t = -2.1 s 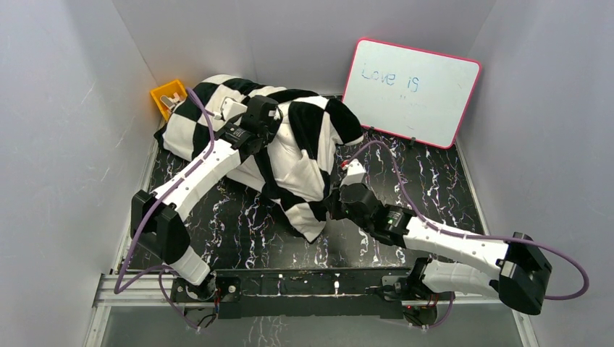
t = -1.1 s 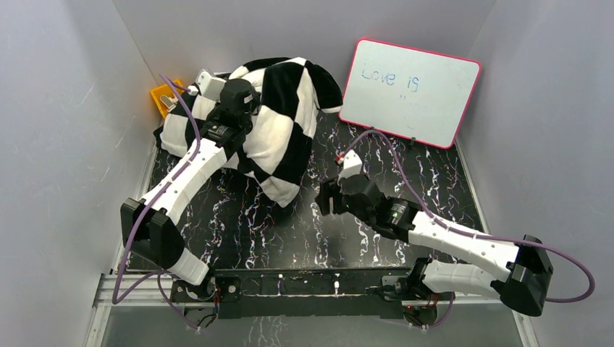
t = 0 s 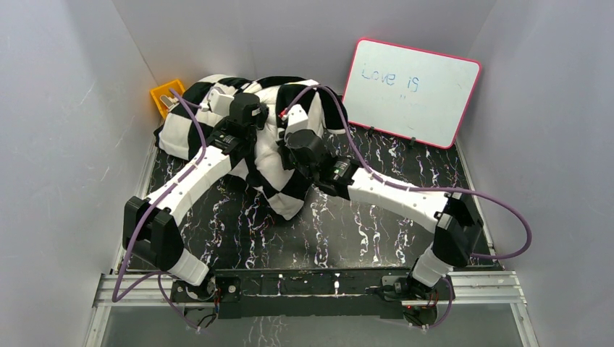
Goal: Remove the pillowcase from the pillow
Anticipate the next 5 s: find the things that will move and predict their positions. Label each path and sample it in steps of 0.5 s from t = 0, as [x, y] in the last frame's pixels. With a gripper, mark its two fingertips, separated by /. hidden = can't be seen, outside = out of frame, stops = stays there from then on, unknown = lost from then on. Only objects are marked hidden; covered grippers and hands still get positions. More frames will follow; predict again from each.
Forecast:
robot's left gripper: [259, 105]/[260, 103] [249, 93]/[250, 91] [247, 92]/[248, 90] [253, 102]/[254, 100] [251, 101]/[252, 98] [257, 103]/[259, 101] [250, 102]/[251, 100] [249, 101]/[250, 99] [272, 124]/[274, 123] [280, 103]/[282, 101] [280, 105]/[282, 103]
robot's right gripper: [280, 149]/[280, 148] [315, 182]/[315, 182] [289, 164]/[314, 157] [266, 141]/[290, 134] [284, 144]/[284, 144] [304, 181]/[304, 181] [293, 184]/[293, 184] [299, 162]/[299, 162] [308, 177]/[321, 174] [280, 184]/[299, 168] [275, 168]/[295, 150]

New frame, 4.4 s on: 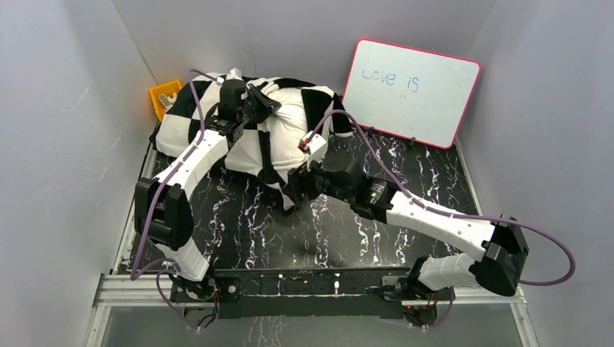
robot's left gripper: [276, 105]/[278, 103] [280, 104]/[282, 103] [280, 105]/[282, 104] [281, 110]/[283, 109] [281, 115]/[283, 113] [273, 100]/[275, 99] [266, 91]/[267, 89] [265, 88]/[267, 86] [268, 89]/[269, 87] stops
robot's right gripper: [283, 187]/[302, 173] [279, 178]/[297, 161] [276, 176]/[294, 159] [283, 203]/[300, 189] [283, 211]/[301, 198] [284, 199]/[304, 184] [276, 181]/[297, 164] [267, 158]/[290, 141] [265, 155]/[287, 137] [253, 145]/[275, 127] [271, 182]/[291, 166]

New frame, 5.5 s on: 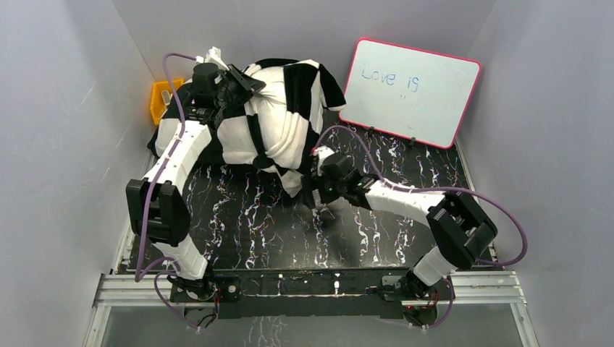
white pillow: [246, 114] [244, 116] [242, 119] [240, 121] [241, 124] [243, 127] [244, 129] [244, 129] [242, 130] [240, 131] [237, 132]
black and white checkered pillowcase: [246, 117] [243, 119] [240, 122] [238, 124] [238, 126] [238, 129] [238, 130] [238, 130] [236, 131] stops
robot's left gripper: [261, 84]/[262, 82] [259, 87]/[260, 86] [260, 91]/[262, 90] [262, 96]/[263, 94] [261, 97]/[262, 96] [243, 91]/[243, 90] [246, 90]/[255, 83] [292, 104]/[314, 101] [306, 119]/[334, 111] [295, 128]/[314, 109] [294, 128]/[295, 127]
robot's right gripper: [303, 200]/[324, 191] [301, 143]/[322, 130] [270, 113]/[292, 101] [297, 123]/[309, 118] [316, 135]/[316, 135] [326, 149]/[326, 149] [329, 124]/[349, 123] [339, 128]/[360, 128] [351, 136]/[374, 136] [353, 141]/[376, 141] [349, 142]/[372, 142]

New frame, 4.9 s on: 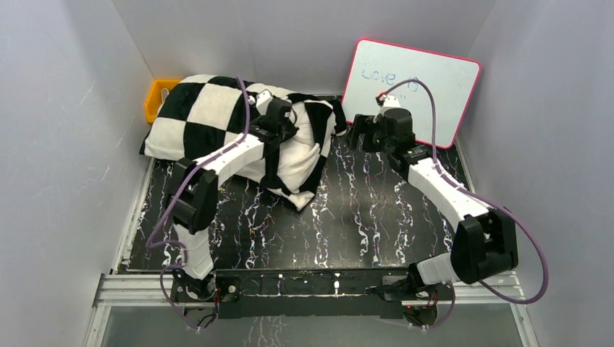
white pillow: [238, 131] [233, 137] [232, 137] [232, 135] [231, 130] [235, 126] [233, 126] [235, 122] [235, 120] stops
black and white checkered pillowcase: [234, 133] [231, 140] [227, 141] [225, 141] [223, 141] [224, 135] [224, 135] [220, 128] [220, 125] stops
robot's left gripper: [289, 128]/[291, 127] [278, 137]/[280, 136] [274, 138]/[276, 138] [262, 126]/[264, 125] [269, 107]/[271, 106] [278, 104]/[279, 103] [280, 102]/[282, 101] [289, 93]/[291, 92] [284, 84]/[286, 83] [276, 78]/[278, 77] [272, 78]/[274, 77]
robot's right gripper: [345, 137]/[367, 137] [298, 113]/[315, 105] [302, 132]/[311, 129] [330, 143]/[330, 143] [319, 146]/[339, 142] [283, 139]/[299, 128] [276, 149]/[286, 139] [265, 189]/[272, 180] [262, 191]/[274, 179] [268, 195]/[283, 175] [250, 201]/[260, 178]

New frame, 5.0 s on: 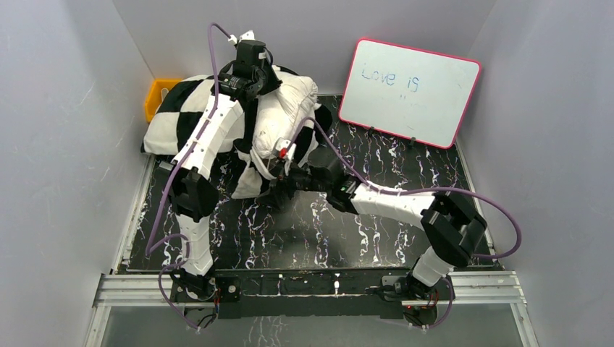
robot's left gripper: [275, 80]/[276, 79] [272, 83]/[274, 82] [261, 72]/[263, 71] [265, 75]/[267, 74] [269, 77]/[270, 76] [278, 88]/[280, 87] [285, 100]/[287, 99] stops
robot's right gripper: [255, 200]/[264, 177] [263, 201]/[277, 181] [324, 129]/[338, 132] [310, 99]/[315, 108] [285, 81]/[294, 90] [282, 85]/[297, 91] [289, 96]/[302, 100] [306, 93]/[308, 95] [317, 78]/[333, 82] [300, 94]/[316, 99] [296, 92]/[303, 96]

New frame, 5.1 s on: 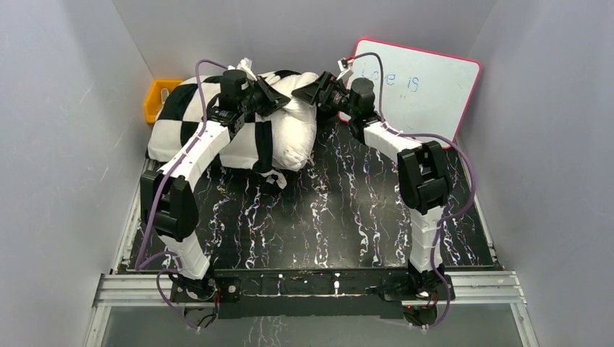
white pillow: [237, 121] [239, 127] [239, 129] [259, 148] [267, 158] [279, 164] [308, 151] [300, 147] [308, 146] [323, 143] [338, 141]
black and white checkered pillowcase: [214, 123] [216, 128] [215, 129] [231, 148] [235, 157] [240, 167] [268, 160] [266, 156] [267, 154] [262, 153] [281, 150]
robot's left gripper: [290, 101]/[291, 100] [294, 115]/[296, 114] [285, 112]/[300, 101] [275, 90]/[298, 89] [308, 105]/[318, 109] [270, 100]/[271, 100] [229, 103]/[257, 99] [246, 150]/[259, 146] [238, 140]/[239, 139] [206, 155]/[215, 145] [208, 168]/[223, 154]
robot's right gripper: [292, 92]/[302, 97] [289, 95]/[299, 100] [297, 100]/[298, 100] [318, 121]/[319, 121] [327, 134]/[328, 134] [348, 126]/[349, 126] [352, 103]/[353, 103] [348, 105]/[349, 105] [372, 102]/[373, 103] [389, 95]/[390, 96] [396, 91]/[396, 92]

